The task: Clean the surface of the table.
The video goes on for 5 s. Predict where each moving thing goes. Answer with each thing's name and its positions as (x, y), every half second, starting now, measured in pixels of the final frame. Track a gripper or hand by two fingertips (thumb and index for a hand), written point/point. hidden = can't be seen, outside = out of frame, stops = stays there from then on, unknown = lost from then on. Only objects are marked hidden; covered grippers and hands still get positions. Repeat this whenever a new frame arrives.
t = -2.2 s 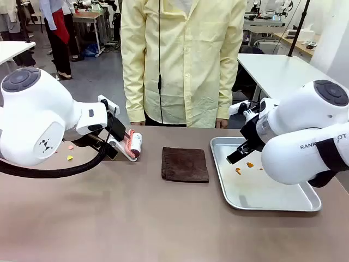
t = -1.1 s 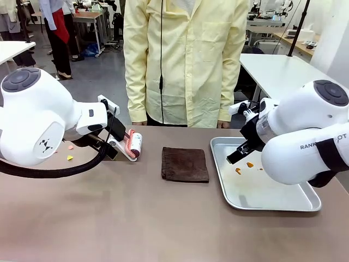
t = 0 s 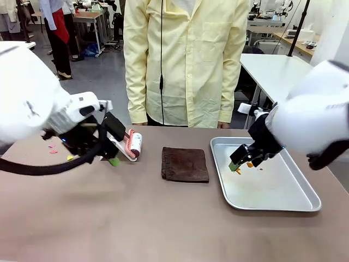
robot's left gripper: (117, 165)/(95, 162) (94, 117)/(79, 135) outside/(0, 108) outside outside outside (48, 73)/(38, 98) (92, 91)/(71, 106) (110, 114)/(88, 124) (112, 120)/(89, 127) (117, 111)/(96, 121)
robot's right gripper: (252, 165)/(231, 168) (265, 139)/(252, 116) (324, 117)/(328, 85) outside outside outside (340, 123)/(327, 105) (257, 142)/(238, 134) (232, 159)/(210, 146) (230, 159)/(209, 145) (218, 153)/(197, 139)

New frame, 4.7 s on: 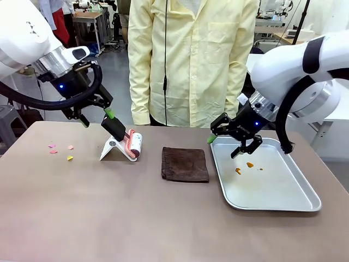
pink lint roller with black handle: (124, 136) (124, 136) (124, 136) (124, 136) (124, 136) (124, 136) (124, 136) (125, 136) (126, 136) (126, 136) (131, 115)
brown cloth: (185, 165) (185, 165) (185, 165) (185, 165) (185, 165) (185, 165) (185, 165) (185, 165) (184, 165) (185, 164) (185, 152)
robot's left gripper: (113, 119)/(90, 127) (117, 112)/(96, 122) (116, 120)/(96, 130) (119, 121)/(101, 131) (118, 121)/(100, 131) (119, 122)/(101, 132) (116, 128)/(111, 131) (115, 128)/(114, 128) (116, 127)/(113, 129) (116, 127)/(113, 129) (120, 108)/(117, 111)
robot's right gripper: (230, 157)/(209, 143) (209, 155)/(188, 142) (205, 154)/(184, 141) (207, 163)/(185, 153) (210, 165)/(187, 160) (209, 164)/(186, 159) (204, 166)/(189, 164) (200, 168)/(188, 167) (193, 166)/(191, 166) (193, 166)/(191, 166) (186, 146)/(185, 145)

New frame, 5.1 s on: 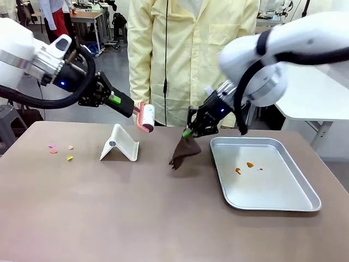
pink lint roller with black handle: (132, 110) (99, 97) (58, 118) (17, 138) (2, 148) stops
brown cloth: (185, 149) (207, 141) (260, 151) (313, 160) (336, 167) stops
hand on the left: outside outside outside outside outside outside outside (122, 112)/(119, 116) (113, 115)/(103, 120) (104, 118)/(87, 124) (98, 120)/(77, 126)
robot's left gripper: (120, 103)/(117, 107) (80, 89)/(79, 94) (3, 101)/(4, 107) outside outside outside outside outside outside outside outside
robot's right gripper: (186, 138)/(184, 137) (208, 130)/(207, 128) (259, 135)/(259, 134) (335, 135)/(336, 133) (344, 160)/(345, 158) stops

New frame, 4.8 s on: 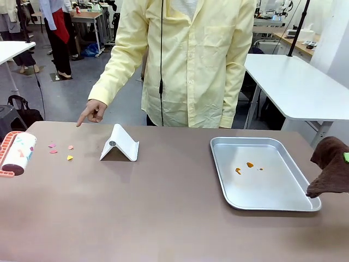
pink lint roller with black handle: (4, 151) (1, 145) (4, 142) (8, 141) (12, 142) (17, 143) (30, 143) (47, 142) (63, 142) (53, 126) (32, 122)
magenta paper scrap: (52, 146) (52, 146) (52, 146) (52, 146) (52, 146) (52, 146) hidden (73, 135) hidden hidden hidden
coral red paper scrap: (53, 152) (53, 152) (53, 152) (53, 152) (53, 152) (53, 152) hidden (67, 142) hidden (82, 125) (63, 122)
peach paper scrap: (71, 147) (71, 147) (71, 147) (71, 147) (71, 147) (71, 147) (71, 147) hidden (82, 138) hidden hidden
hand on the left: (98, 120)/(77, 126) (99, 120)/(77, 126) (97, 119)/(76, 125) (97, 119)/(76, 125) (97, 120)/(76, 126) (97, 120)/(77, 126) (107, 118)/(97, 123) (127, 116)/(125, 120) (138, 126)/(134, 131) outside outside
hand on the right: (219, 135)/(223, 140) (219, 135)/(223, 139) (218, 134)/(222, 139) (218, 134)/(222, 138) (218, 134)/(221, 138) (217, 133)/(221, 138) (215, 133)/(219, 137) (212, 132)/(216, 137) (210, 130)/(213, 135) outside outside
robot's left gripper: outside outside outside outside outside outside (6, 136)/(3, 139) (30, 138)/(28, 140) (50, 139)/(48, 142) (38, 128)/(36, 131) outside

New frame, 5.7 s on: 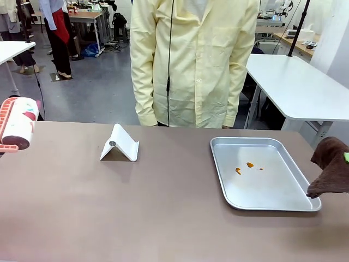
brown cloth: (334, 167) (334, 167) (334, 167) (332, 166) (322, 163) (306, 161) (288, 167) (274, 170) (264, 170) (256, 170) (248, 169)
robot's right gripper: (344, 159)/(345, 158) (344, 159)/(345, 158) (344, 159)/(345, 158) (344, 159)/(345, 158) (325, 152)/(325, 151) (307, 154)/(306, 154) (290, 163)/(289, 163) (269, 165)/(268, 165) (253, 165)/(252, 165) (232, 168)/(231, 168) (231, 168)/(231, 167)

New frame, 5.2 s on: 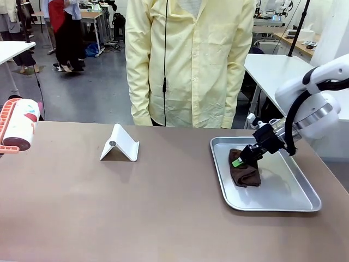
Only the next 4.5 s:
pink lint roller with black handle: (3, 123) (3, 123) (3, 123) (3, 123) (3, 123) (3, 123) (3, 123) (3, 123) (16, 119) (39, 112)
brown cloth: (244, 169) (256, 165) (271, 157) (299, 150) (320, 159) (321, 158) (321, 158) (321, 158) (297, 155) (258, 152)
magenta paper scrap: (40, 106) (40, 106) (40, 106) (40, 106) (40, 106) (40, 106) (40, 106) (40, 106) (56, 105) (82, 103)
coral red paper scrap: (31, 117) (31, 117) (31, 117) (31, 117) (31, 117) (31, 117) (31, 117) (31, 117) (48, 115) (77, 113)
robot's left gripper: outside outside outside outside outside outside outside outside outside (1, 110)/(1, 116)
robot's right gripper: (235, 166)/(234, 165) (257, 161)/(256, 160) (268, 145)/(268, 144) (320, 130)/(322, 127) (333, 143)/(336, 140) (331, 142)/(334, 140) (331, 142)/(334, 140) (331, 142)/(334, 140) (330, 142)/(333, 140) (264, 139)/(265, 137)

